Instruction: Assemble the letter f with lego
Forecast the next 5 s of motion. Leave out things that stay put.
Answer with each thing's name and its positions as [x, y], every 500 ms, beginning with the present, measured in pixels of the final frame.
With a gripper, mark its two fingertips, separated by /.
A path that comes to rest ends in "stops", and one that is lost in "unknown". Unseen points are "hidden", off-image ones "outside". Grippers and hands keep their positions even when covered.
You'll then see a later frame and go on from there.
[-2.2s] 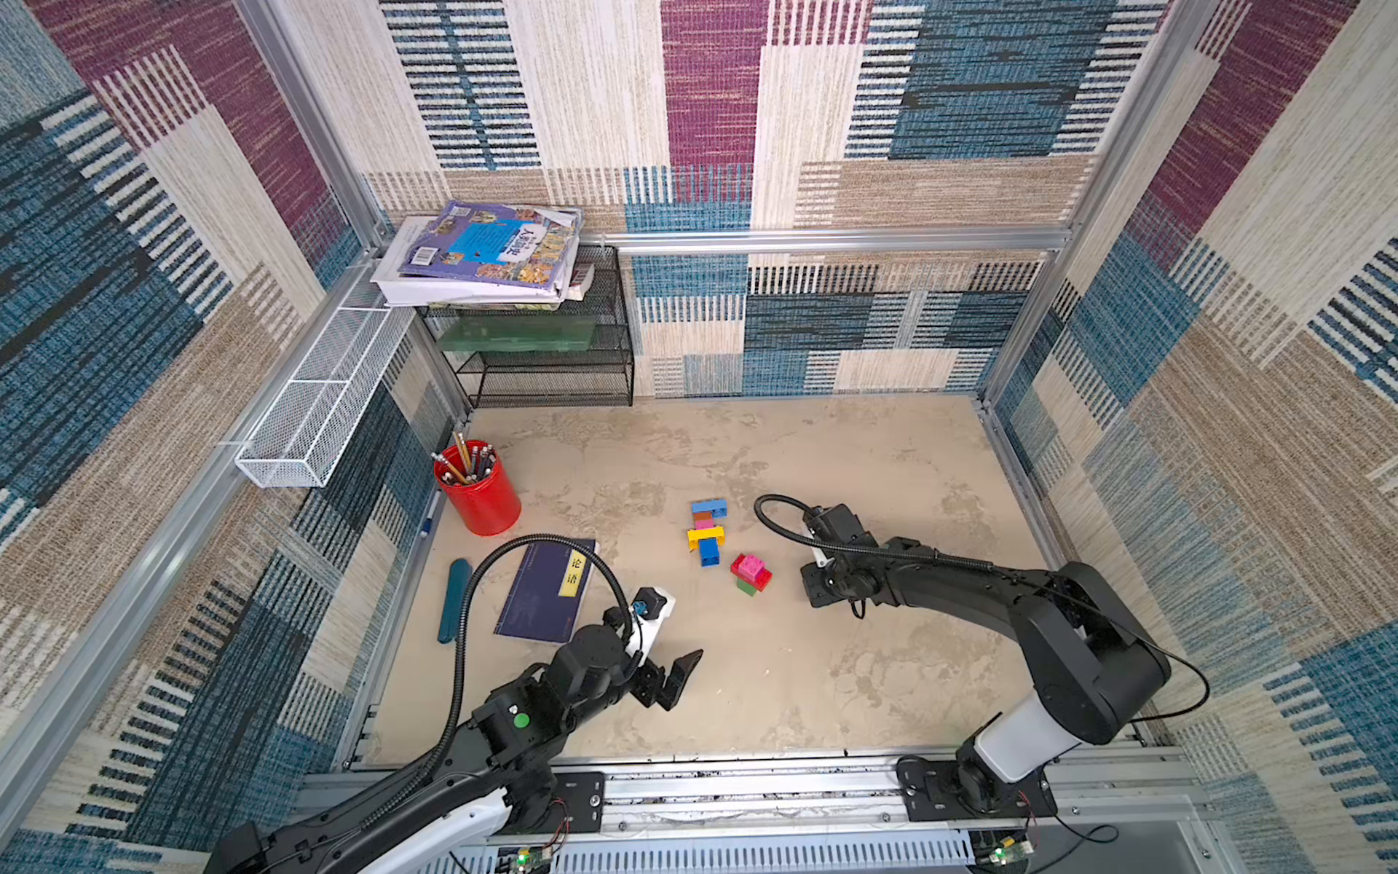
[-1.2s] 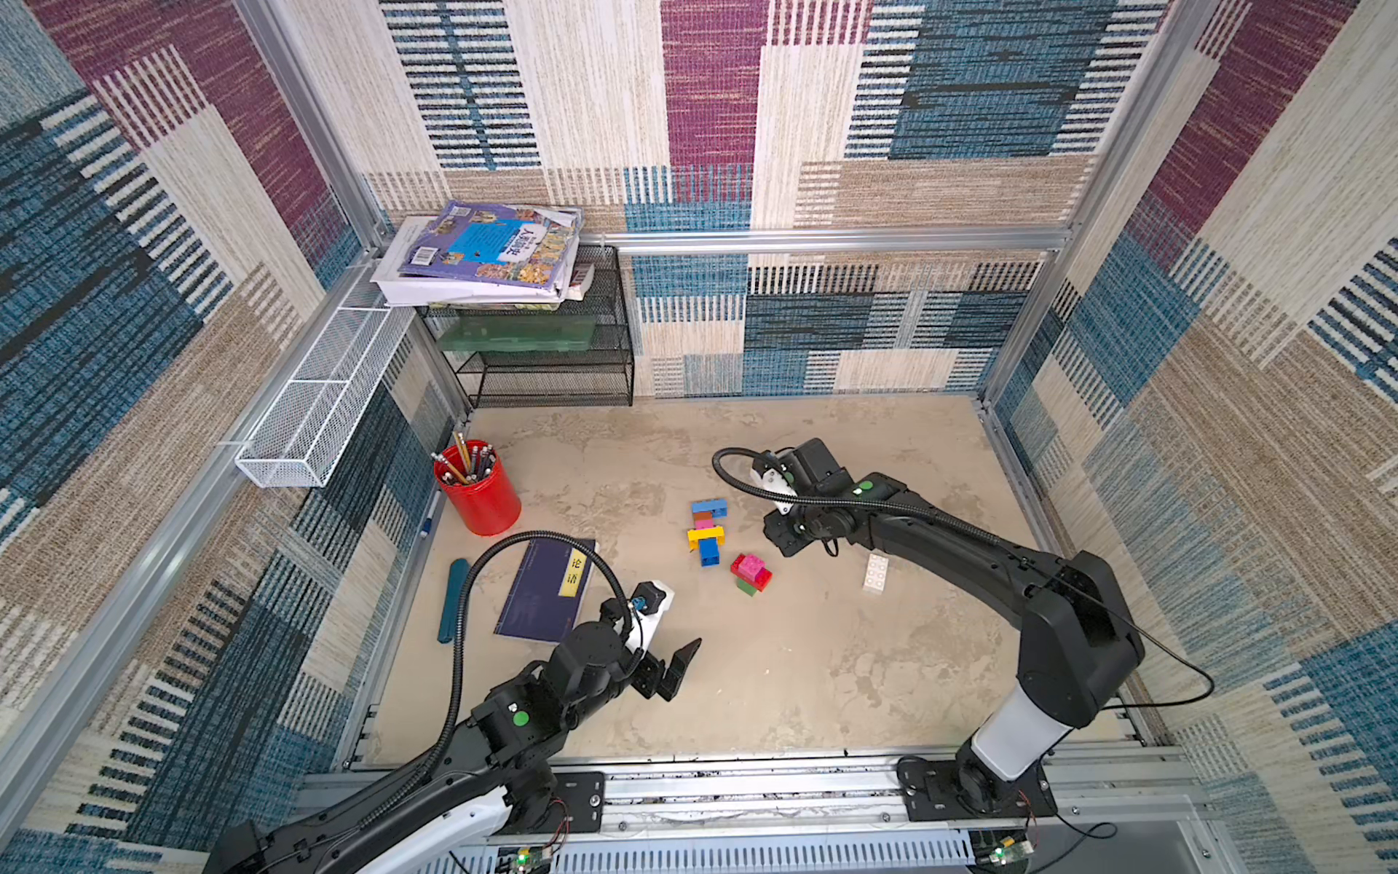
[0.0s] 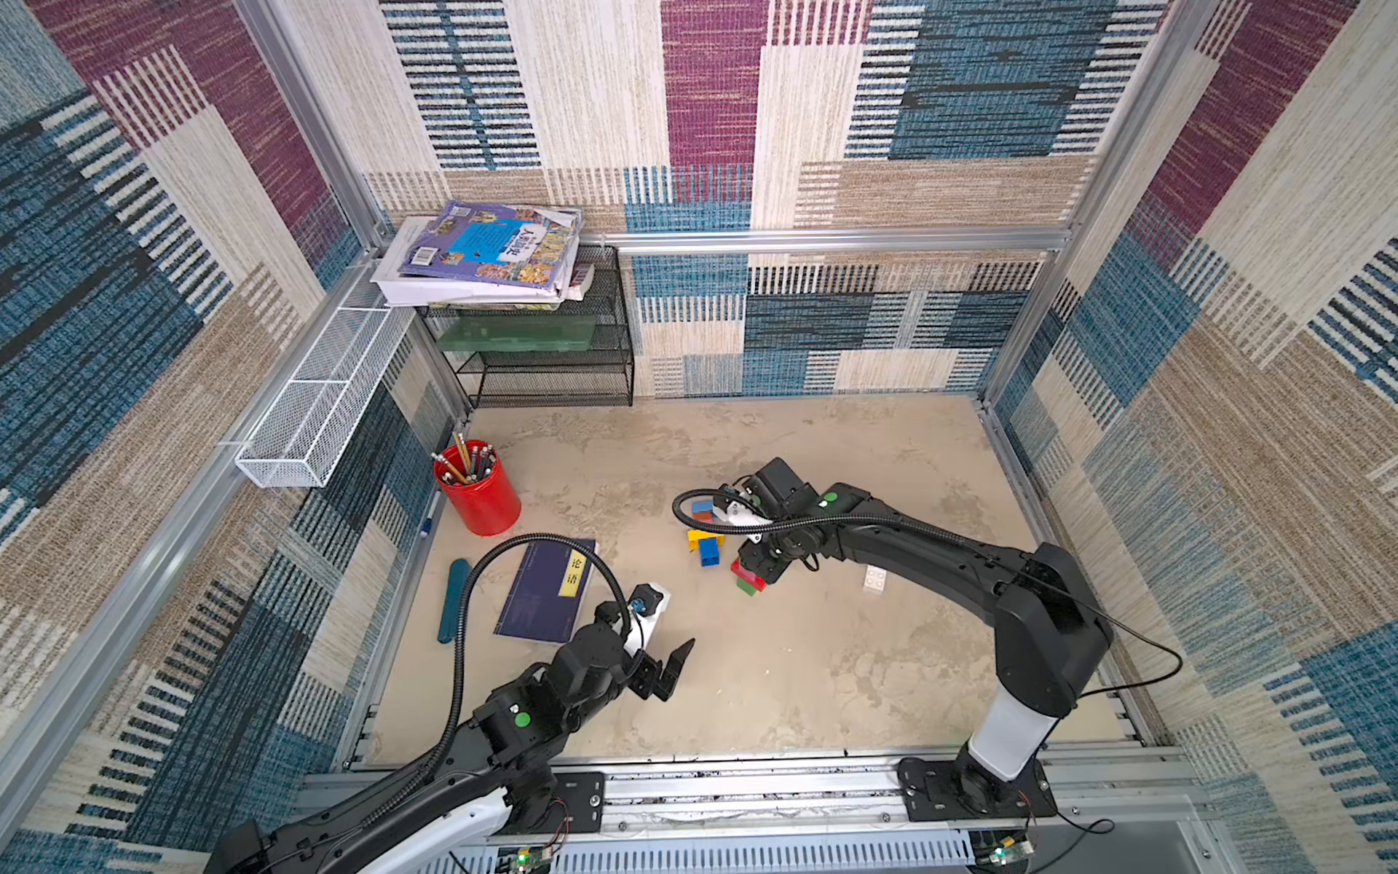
robot's right gripper: [744, 565]/[756, 551] [738, 567]/[749, 553] [734, 562]/[745, 549] [736, 586]/[747, 571] [727, 586]/[737, 570] [727, 582]/[740, 562] [725, 567]/[741, 545] [796, 543]/[826, 534] [854, 555]/[888, 560] [869, 558]/[899, 564] [862, 560]/[887, 564]

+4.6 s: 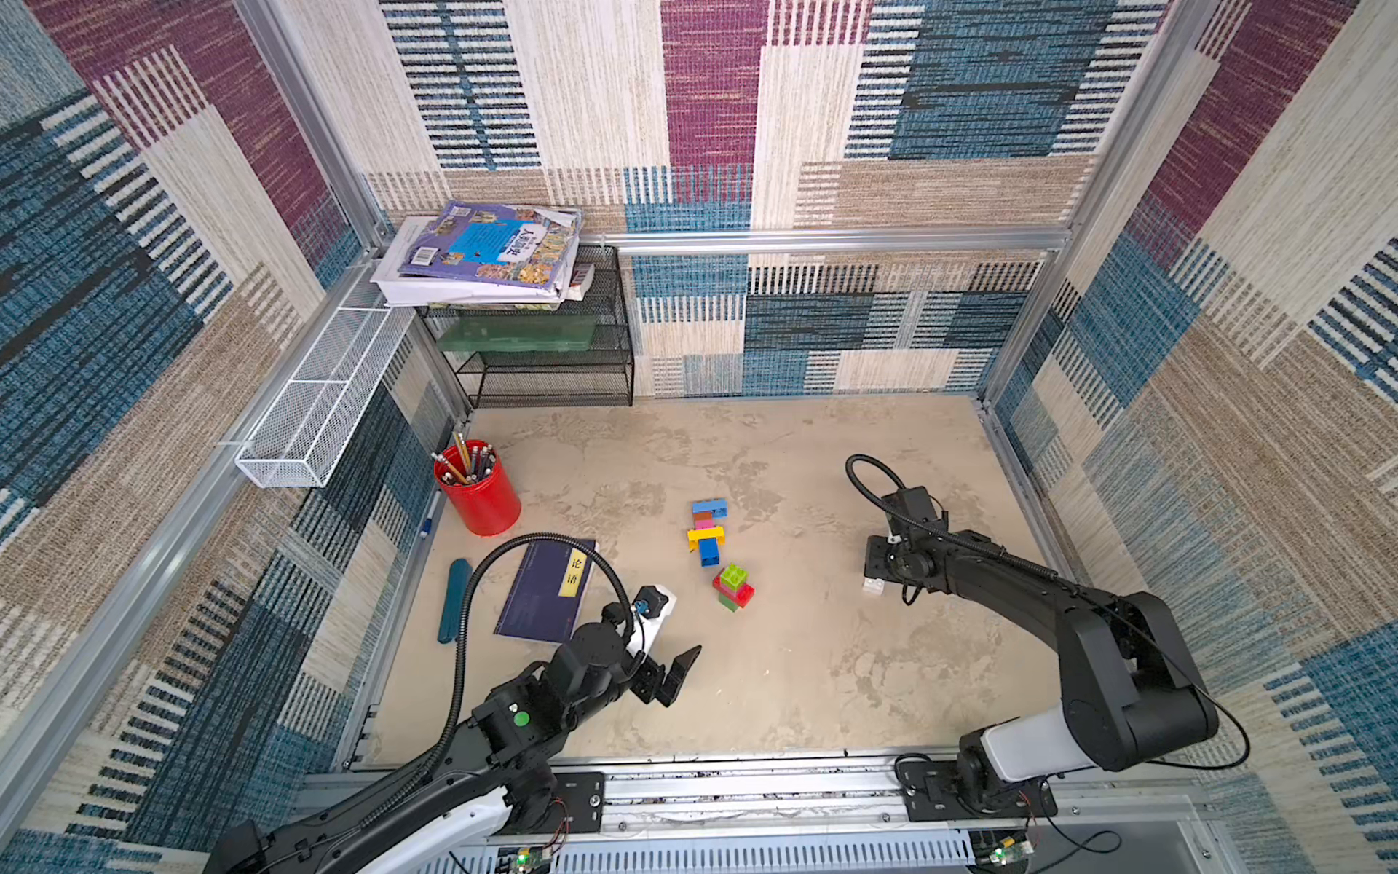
white lego brick: [876, 577] [874, 577] [874, 574] [861, 555] [821, 524] [769, 541] [749, 563] [745, 571] stops
robot's right gripper: [868, 560]/[898, 565] [861, 559]/[886, 563] [861, 561]/[881, 563] [854, 547]/[871, 549] [800, 510]/[817, 506] [746, 534]/[761, 524] [726, 562]/[740, 549] [723, 570]/[736, 556] stops

